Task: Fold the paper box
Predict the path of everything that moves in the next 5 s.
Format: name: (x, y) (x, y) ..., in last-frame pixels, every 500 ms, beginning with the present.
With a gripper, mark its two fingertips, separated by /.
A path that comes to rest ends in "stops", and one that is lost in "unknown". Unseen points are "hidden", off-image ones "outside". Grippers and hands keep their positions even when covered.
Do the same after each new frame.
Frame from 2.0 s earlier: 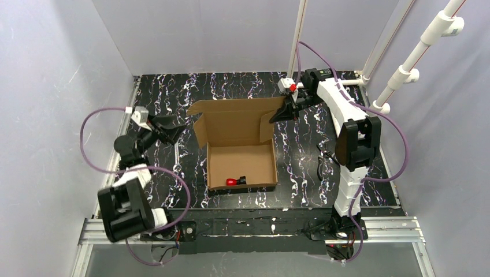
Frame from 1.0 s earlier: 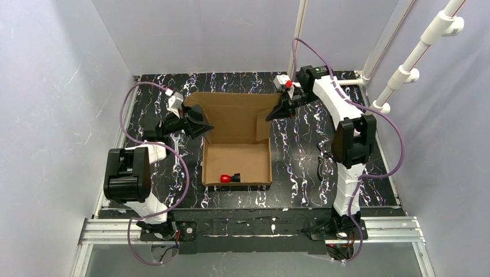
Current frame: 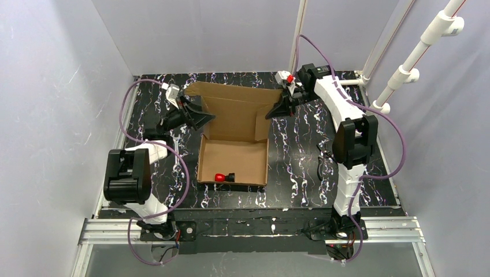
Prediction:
brown cardboard box: (234, 134) (238, 134) (240, 136) (241, 142) (239, 150) (241, 159) (242, 164) (243, 164) (243, 164) (244, 167) (246, 170)
small red and black object: (224, 178) (231, 175) (234, 174) (233, 175) (230, 176) (232, 178) (234, 180) (234, 180) (234, 180) hidden hidden
robot's left gripper: (212, 109)/(216, 115) (185, 108)/(194, 112) (199, 120)/(200, 119) (211, 126)/(211, 126) (211, 135)/(212, 135) (211, 141)/(212, 141) (211, 145)/(212, 145) (208, 151)/(209, 150) (198, 155)/(200, 153) (199, 170)/(200, 169) (216, 192)/(216, 192)
robot's right gripper: (265, 116)/(265, 116) (270, 114)/(270, 114) (270, 116)/(270, 116) (270, 118)/(270, 118) (271, 132)/(271, 132) (274, 150)/(273, 147) (286, 172)/(279, 154) (296, 178)/(290, 157) (306, 167)/(303, 147) (277, 128)/(277, 127) (246, 152)/(246, 152)

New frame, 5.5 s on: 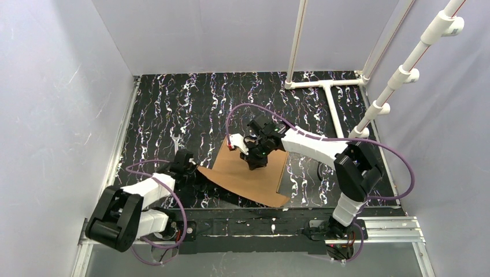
brown cardboard box: (247, 173) (252, 157) (252, 155) (252, 155) (252, 155) (252, 150) (253, 141) stops
robot's left gripper: (221, 183)/(222, 182) (222, 175)/(222, 173) (211, 168)/(219, 161) (216, 127)/(228, 127) (222, 128)/(233, 129) (223, 134)/(229, 134) (222, 140)/(226, 136) (223, 146)/(225, 141) (206, 152)/(221, 138) (204, 117)/(217, 110) (215, 131)/(224, 126)
robot's right gripper: (251, 168)/(251, 168) (263, 151)/(264, 148) (274, 145)/(275, 142) (288, 144)/(292, 138) (300, 161)/(300, 161) (291, 144)/(291, 144) (288, 132)/(293, 126) (276, 155)/(278, 138) (276, 165)/(282, 155) (271, 161)/(281, 161) (266, 145)/(273, 149)

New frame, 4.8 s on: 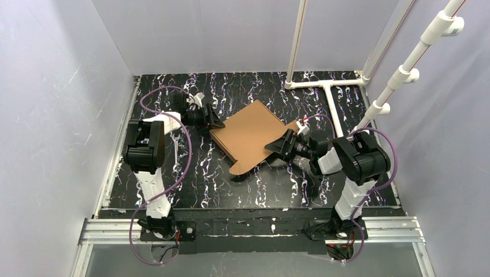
brown cardboard box: (251, 136) (251, 141) (251, 146) (251, 149) (252, 149) (253, 148) (253, 148) (234, 126) (228, 113) (229, 105) (230, 99)
robot's left gripper: (216, 132)/(224, 127) (212, 155)/(221, 146) (211, 153)/(222, 140) (214, 155)/(224, 142) (216, 155)/(225, 143) (224, 159)/(233, 147) (229, 155)/(234, 147) (214, 139)/(217, 132) (195, 119)/(204, 115) (195, 108)/(208, 113) (212, 108)/(219, 121)
robot's right gripper: (266, 144)/(273, 148) (266, 144)/(269, 145) (268, 150)/(275, 151) (273, 154)/(274, 154) (275, 154)/(275, 154) (276, 154)/(277, 154) (275, 154)/(278, 154) (277, 154)/(284, 149) (280, 158)/(287, 148) (281, 159)/(287, 148) (285, 157)/(291, 146)

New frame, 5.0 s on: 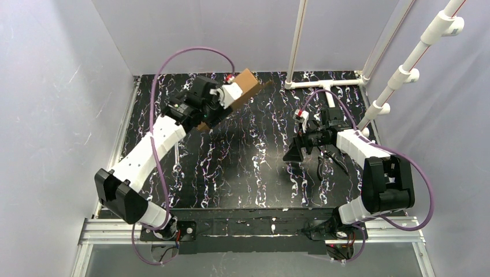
brown cardboard box: (230, 98) (238, 120) (241, 130) (240, 137) (240, 145) (243, 145) (246, 145) stops
robot's left gripper: (206, 105)/(215, 117) (220, 121)/(223, 135) (223, 130)/(227, 142) (221, 143)/(229, 162) (214, 163)/(234, 178) (220, 191)/(222, 190) (219, 183)/(220, 182) (217, 154)/(218, 153) (217, 132)/(224, 129) (206, 129)/(224, 127) (208, 142)/(226, 141)
robot's right gripper: (283, 158)/(289, 147) (287, 157)/(292, 146) (287, 156)/(293, 145) (288, 157)/(293, 146) (290, 151)/(296, 137) (267, 122)/(270, 117) (262, 113)/(262, 112) (267, 147)/(267, 147) (263, 165)/(265, 160) (278, 140)/(291, 131) (285, 132)/(302, 131)

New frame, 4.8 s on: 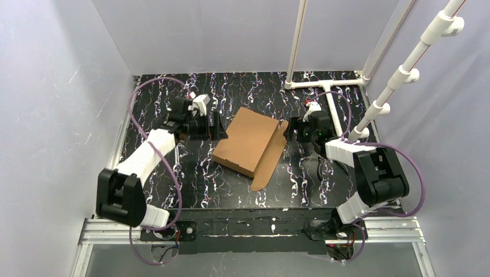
brown cardboard box: (250, 145) (250, 145) (248, 145) (243, 145) (241, 146) (239, 146) (233, 146) (227, 146) stops
robot's left gripper: (210, 137)/(228, 137) (243, 135)/(259, 151) (251, 139)/(262, 152) (236, 148)/(246, 157) (230, 150)/(243, 158) (223, 151)/(237, 157) (204, 141)/(225, 144) (198, 136)/(217, 134) (199, 123)/(216, 124) (200, 127)/(217, 128) (201, 129)/(218, 129)
robot's right gripper: (285, 133)/(302, 133) (287, 131)/(302, 133) (286, 132)/(300, 134) (283, 133)/(295, 136) (277, 132)/(288, 134) (278, 132)/(282, 133) (274, 133)/(275, 133) (267, 135)/(267, 135) (265, 135)/(265, 135) (263, 136)/(263, 136) (262, 140)/(262, 140)

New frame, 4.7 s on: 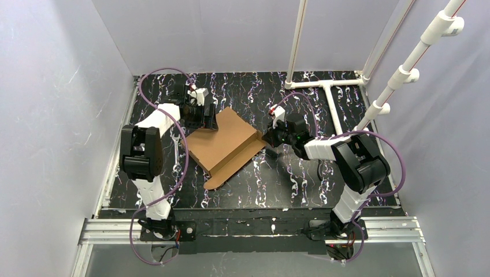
robot's left gripper: (201, 128)/(218, 129) (201, 129)/(218, 129) (201, 129)/(218, 129) (202, 129)/(218, 129) (202, 130)/(219, 129) (203, 130)/(219, 130) (203, 131)/(219, 130) (203, 132)/(219, 131) (204, 133)/(220, 133) stops

